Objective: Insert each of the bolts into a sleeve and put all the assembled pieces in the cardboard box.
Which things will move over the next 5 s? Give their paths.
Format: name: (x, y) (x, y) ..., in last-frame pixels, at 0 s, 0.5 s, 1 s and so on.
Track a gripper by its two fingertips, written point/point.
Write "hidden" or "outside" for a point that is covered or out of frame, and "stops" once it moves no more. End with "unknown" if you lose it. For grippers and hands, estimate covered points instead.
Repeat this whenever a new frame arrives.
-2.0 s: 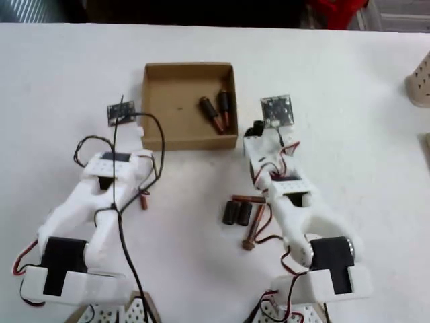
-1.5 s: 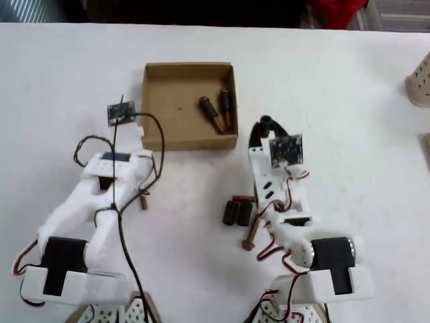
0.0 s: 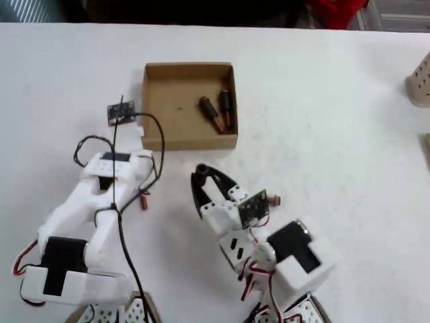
black sleeve: (201, 174) (196, 177) (192, 181) (187, 185) (187, 186) stops
copper-coloured bolt: (142, 188) hidden hidden hidden (155, 128) (155, 129) (164, 141) (176, 155) (181, 161) (185, 164) (185, 164)
left gripper: (137, 179)/(144, 178) (135, 166)/(143, 165) (134, 153)/(142, 152) (132, 139)/(140, 139) (151, 123)/(161, 123) (153, 121)/(163, 122) (162, 136)/(173, 136) (174, 150)/(184, 151) (178, 155)/(189, 156) stops
right gripper: (194, 174)/(208, 169) (190, 178)/(203, 172) (185, 182)/(199, 176) (181, 186)/(194, 180) (181, 188)/(194, 181) stops

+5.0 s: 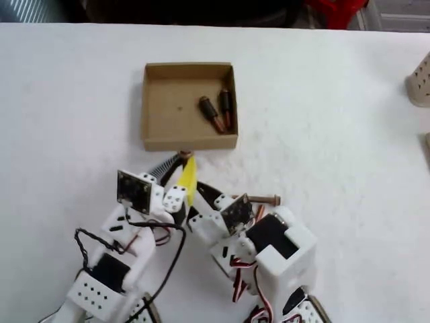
copper-coloured bolt: (185, 164) (186, 160) (185, 156) (183, 159) (182, 162) (184, 165) (186, 169) (188, 173) (189, 179) (189, 185) (195, 182)
left gripper: (181, 156)/(192, 157) (182, 152)/(193, 154) (181, 149)/(192, 151) (179, 152)/(190, 154) (178, 155)/(190, 157) (180, 158)/(191, 160) (182, 164)/(193, 165) (181, 166)/(195, 167) (168, 156)/(197, 156) (154, 147)/(199, 144) (144, 167)/(183, 166)

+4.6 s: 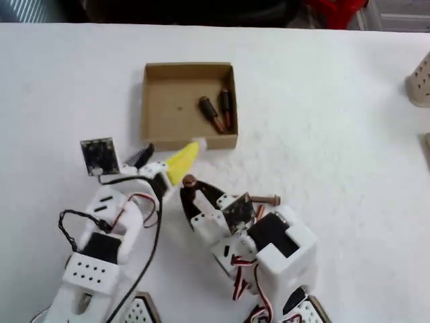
black sleeve: (189, 190) (196, 185) (203, 180) (214, 179) (230, 183) hidden hidden hidden hidden (185, 120) (180, 123)
copper-coloured bolt: (189, 186) (196, 181) (203, 176) (214, 176) (231, 184) (234, 175) (222, 141) (213, 120) (214, 116) (187, 122) (183, 126)
copper-coloured bolt: (255, 228) hidden hidden hidden (265, 231) stops
bolt with black sleeve: (211, 114) (211, 114) (211, 114) (211, 114) (211, 114) (211, 114) (211, 114) (211, 114) (211, 114) (209, 116) (200, 120)
left gripper: (151, 145)/(200, 142) (142, 173)/(179, 172) (133, 200)/(159, 202) (127, 217)/(147, 220) stops
right gripper: (183, 190)/(197, 183) (189, 184)/(204, 178) (196, 179)/(210, 173) (207, 178)/(221, 173) (224, 186)/(237, 181) (227, 174)/(240, 170) (214, 137)/(227, 132) (204, 116)/(217, 112) (205, 112)/(218, 108) (206, 104)/(227, 99) (223, 106)/(244, 102)

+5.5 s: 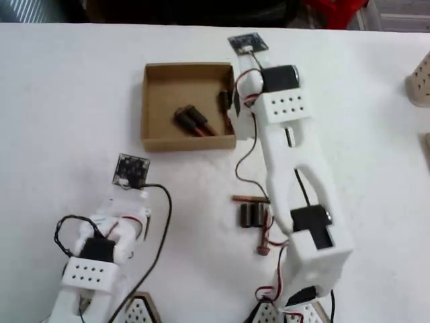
black sleeve: (245, 215) (245, 215) (245, 215) (245, 215) (242, 216) (240, 216) (239, 215) (237, 216) (234, 217) stops
left gripper: (127, 218)/(145, 221) (127, 218)/(145, 221) (127, 218)/(145, 221) (127, 218)/(145, 221) (127, 218)/(145, 221) (127, 218)/(145, 221) (127, 218)/(145, 221) (127, 218)/(145, 221) (127, 218)/(145, 221) (127, 218)/(145, 221) (130, 207)/(149, 210)
right gripper: (239, 129)/(259, 126) (249, 190)/(269, 186) (250, 216)/(269, 211) (250, 214)/(269, 211) (248, 215)/(265, 212) (246, 215)/(261, 212) (245, 214)/(258, 211) (249, 212)/(262, 210) (258, 210)/(270, 207) (273, 208)/(285, 207) (310, 214)/(322, 217)

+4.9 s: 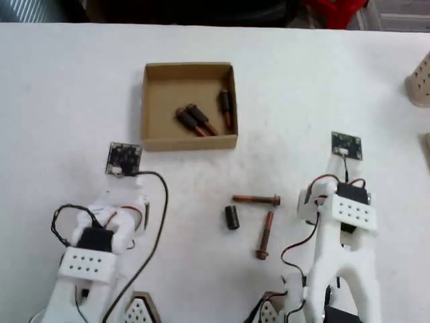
black sleeve: hidden hidden hidden hidden hidden hidden hidden hidden hidden (396, 153) (365, 145)
left gripper: (125, 211)/(144, 213) (152, 188)/(168, 197) (201, 189)/(211, 205) (228, 197)/(230, 216) (255, 192)/(255, 210) (262, 195)/(262, 205) (253, 175)/(255, 183) (242, 150)/(246, 157) (204, 121)/(210, 126) (194, 122)/(201, 126) (166, 133)/(173, 137)
right gripper: (304, 212)/(316, 214) (332, 223)/(343, 228) (368, 261)/(374, 271) (378, 274)/(383, 285) (383, 273)/(388, 284) (384, 272)/(390, 283) (389, 265)/(395, 275) (394, 255)/(401, 265) (394, 213)/(405, 220) (391, 167)/(405, 173) (358, 141)/(375, 146)

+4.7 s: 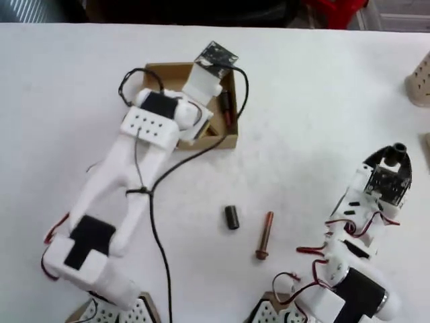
black sleeve: (396, 153) (345, 139) (289, 132) (234, 145) (201, 168) (191, 175) (191, 178) stops
copper-coloured bolt: hidden hidden hidden hidden hidden hidden (108, 135) (132, 142) (171, 152) (180, 154) (175, 150)
left gripper: (190, 122)/(197, 127) (149, 141)/(157, 145) (114, 160)/(122, 162) (98, 171)/(106, 172) (97, 170)/(105, 172) (98, 154)/(107, 153) (102, 136)/(113, 134) (127, 138)/(139, 138) (166, 149)/(178, 151) (175, 151)/(187, 153) (171, 147)/(183, 149)
right gripper: (390, 149)/(405, 155) (338, 136)/(354, 140) (281, 130)/(298, 131) (227, 144)/(243, 141) (194, 168)/(209, 163) (184, 176)/(199, 170) (184, 179)/(198, 173) stops

